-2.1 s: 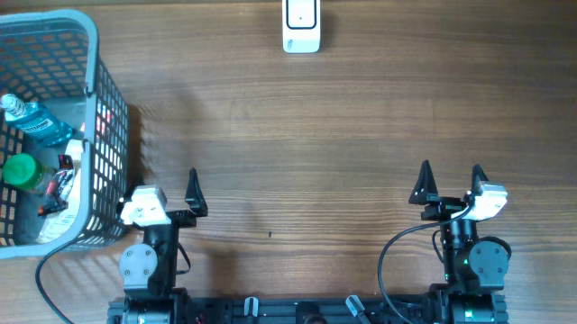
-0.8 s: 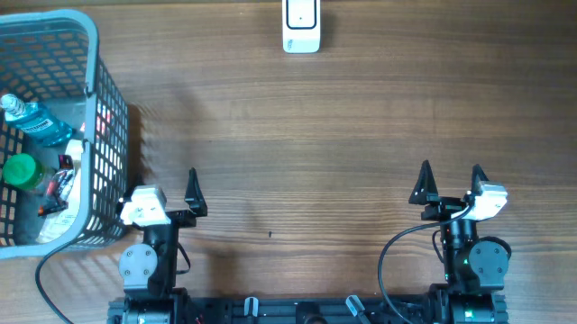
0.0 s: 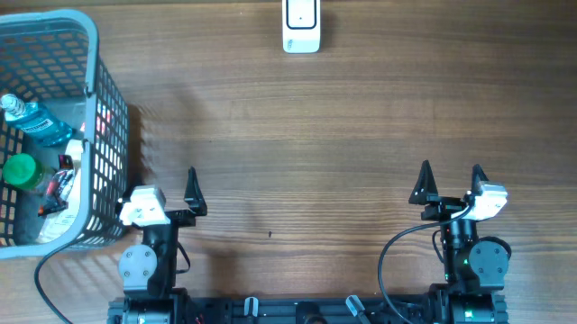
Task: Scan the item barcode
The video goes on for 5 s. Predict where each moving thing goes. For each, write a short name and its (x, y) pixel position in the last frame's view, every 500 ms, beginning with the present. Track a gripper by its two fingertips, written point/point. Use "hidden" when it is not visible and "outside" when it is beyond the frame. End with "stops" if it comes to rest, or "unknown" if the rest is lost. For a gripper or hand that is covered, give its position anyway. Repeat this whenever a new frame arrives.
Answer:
robot's left gripper: (139, 174)/(188, 169) (151, 160)/(202, 168) (99, 89)/(162, 87) outside/(24, 33) outside outside/(20, 87) (0, 137)/(10, 89) (23, 119)/(29, 91) (20, 125)/(25, 95) (13, 122)/(15, 99) (22, 124)/(23, 113)

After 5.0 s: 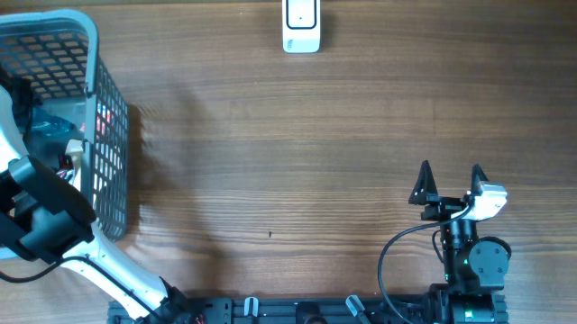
blue mouthwash bottle: (43, 122) (43, 120) (13, 88) (117, 70) (193, 83) (240, 108) (241, 103) (243, 107) (253, 112) (263, 116) (268, 117)
robot's left gripper: (22, 124)/(23, 113) (31, 129)/(32, 118) outside (66, 66)/(69, 51) (190, 77)/(200, 67) (226, 95)/(236, 90) (230, 86)/(240, 81) (228, 92)/(240, 87) (228, 92)/(239, 90) (254, 93)/(265, 95) (265, 100)/(277, 104)

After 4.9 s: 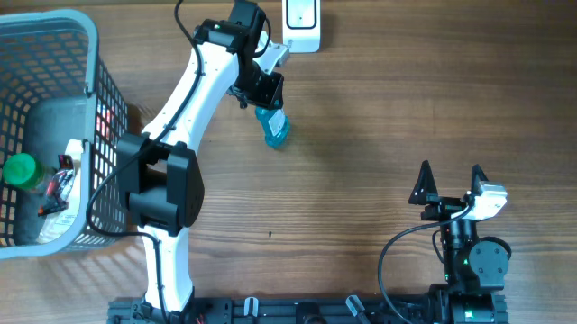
blue mouthwash bottle: (271, 120) (258, 106) (256, 102) stops
robot's left gripper: (267, 100)/(279, 104) (255, 85)/(267, 92) (252, 83)/(266, 94) (242, 76)/(266, 98) (233, 49)/(269, 79) outside/(33, 54) outside (3, 194)/(13, 146) (15, 189)/(24, 145) (23, 189)/(32, 147) (21, 185)/(28, 154)

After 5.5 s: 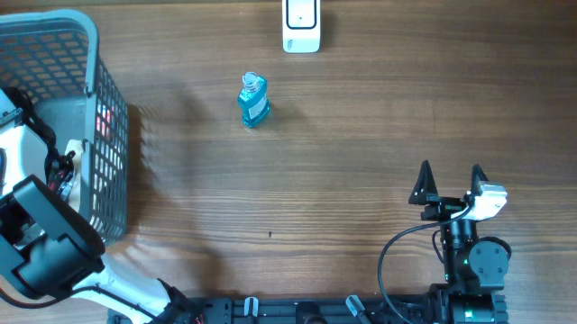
jar with green lid: (28, 174) (29, 173) (30, 173) (30, 171) (30, 171) (25, 151) (20, 131) (126, 108) (230, 109) (295, 139) (309, 133)
red and black packet: (57, 186) (57, 186) (57, 186) (55, 186) (55, 186) (49, 191) (42, 195) stops
robot's left gripper: (27, 190)/(33, 164) (19, 193)/(29, 153) (8, 203)/(15, 162) (11, 202)/(18, 161) (16, 192)/(20, 166) (19, 191)/(23, 168) outside (55, 104)/(69, 75) (220, 103)/(245, 88) (282, 130)/(308, 128) (301, 115)/(322, 129)

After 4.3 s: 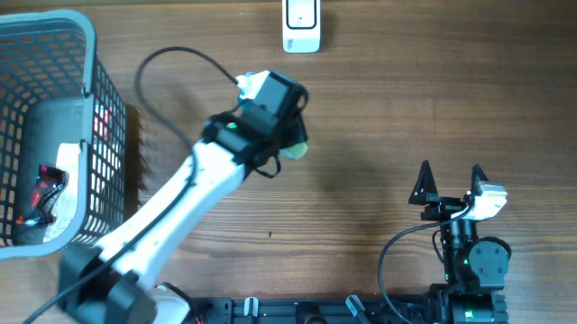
jar with green lid: (289, 140) (302, 136) (321, 126) (323, 139) (312, 165) (301, 160) stops
robot's left gripper: (268, 127)/(295, 119) (293, 117)/(317, 126) (316, 105)/(336, 122) (323, 112)/(339, 134) (316, 146)/(321, 170) (307, 143)/(311, 167) (311, 141)/(315, 177) (308, 112)/(315, 156) (253, 61)/(292, 115) (196, 43)/(258, 78) (109, 57)/(174, 50)

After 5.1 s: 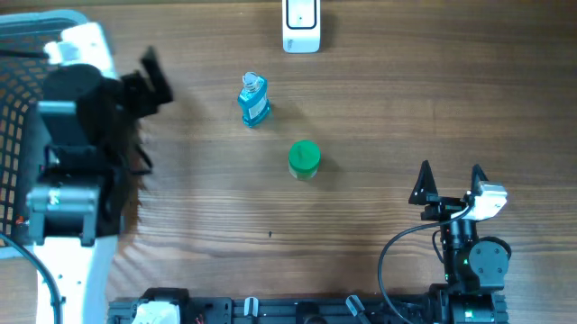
robot's left gripper: (84, 69)/(146, 53) (21, 133)/(69, 98) outside/(45, 109) (27, 173)/(74, 146) (15, 196)/(62, 167) (5, 190)/(55, 178) (12, 193)/(67, 190) (4, 203)/(56, 199) (23, 205)/(58, 202) (28, 202)/(51, 200) (23, 199)/(50, 196)

